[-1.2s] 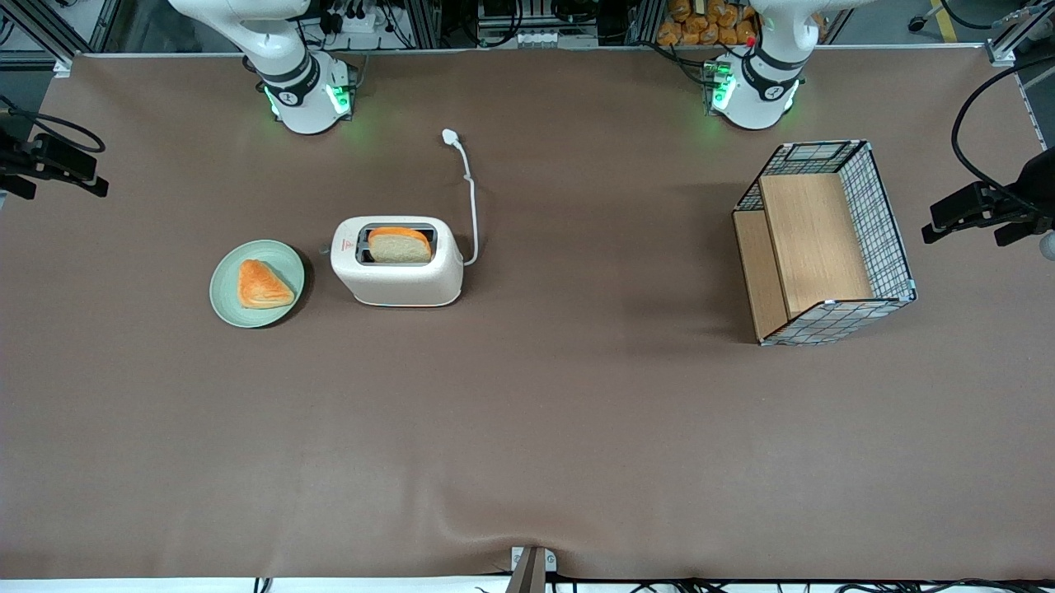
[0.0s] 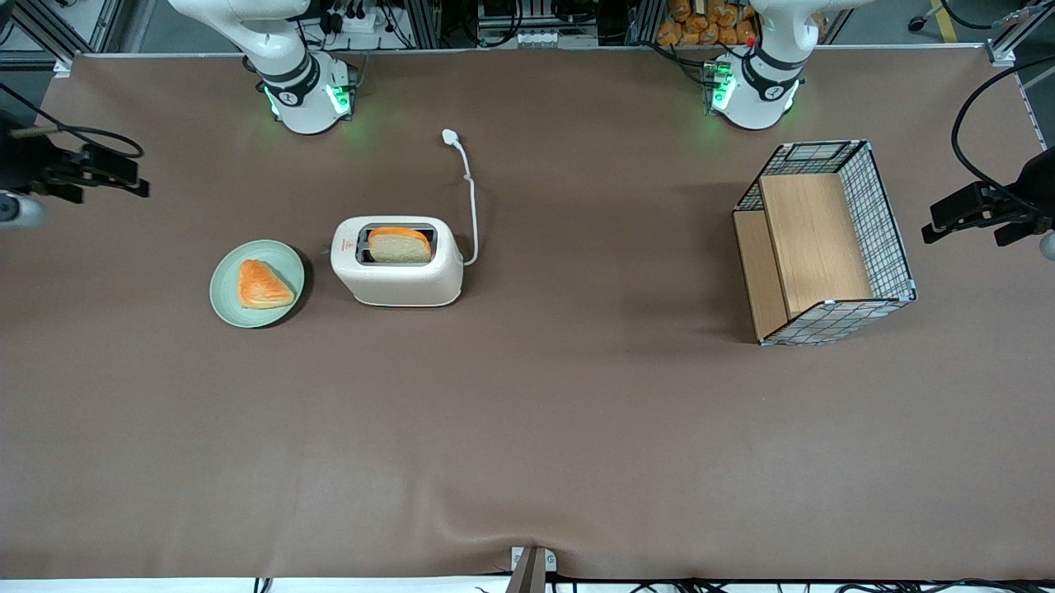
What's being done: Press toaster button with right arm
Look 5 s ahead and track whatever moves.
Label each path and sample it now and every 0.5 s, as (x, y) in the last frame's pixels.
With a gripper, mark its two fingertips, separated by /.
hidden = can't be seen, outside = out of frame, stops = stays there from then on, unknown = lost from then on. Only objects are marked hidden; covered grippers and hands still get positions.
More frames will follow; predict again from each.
gripper: (89, 197)/(149, 191) (180, 212)/(224, 204) (245, 226)/(273, 223) (287, 231)/(287, 231) (308, 237)/(309, 237) (316, 242)/(316, 242) (326, 245)/(326, 245) (325, 247)/(325, 247) (331, 250)/(331, 250) stops

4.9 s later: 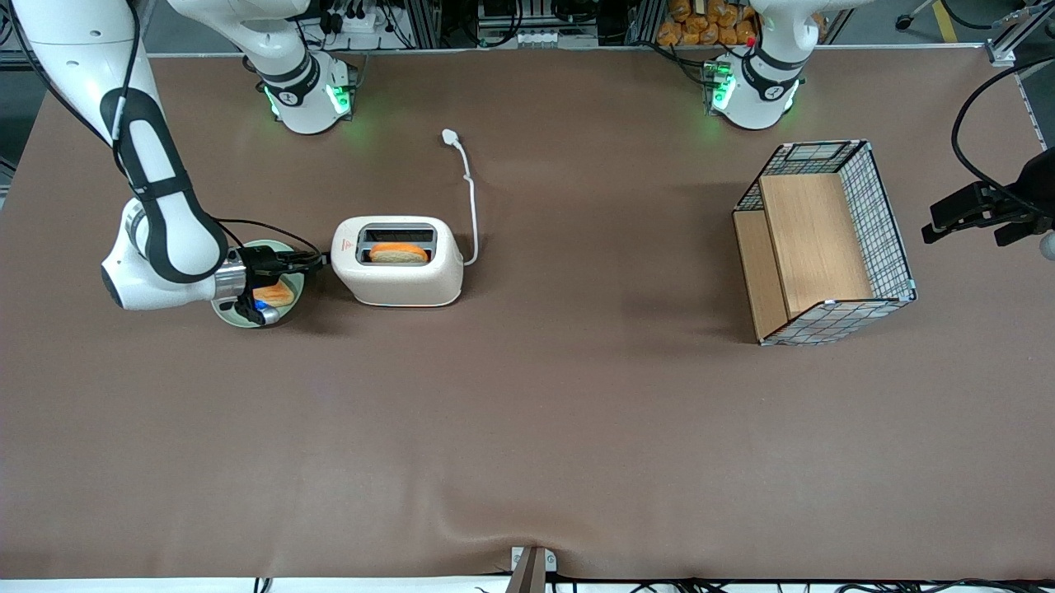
gripper: (336, 256)/(336, 256) (313, 275)/(316, 275) (247, 295)/(273, 294) (129, 291)/(177, 285) (65, 257)/(123, 251) (41, 245)/(102, 245) (42, 231)/(103, 236) (45, 227)/(108, 231) (47, 219)/(112, 221) stops

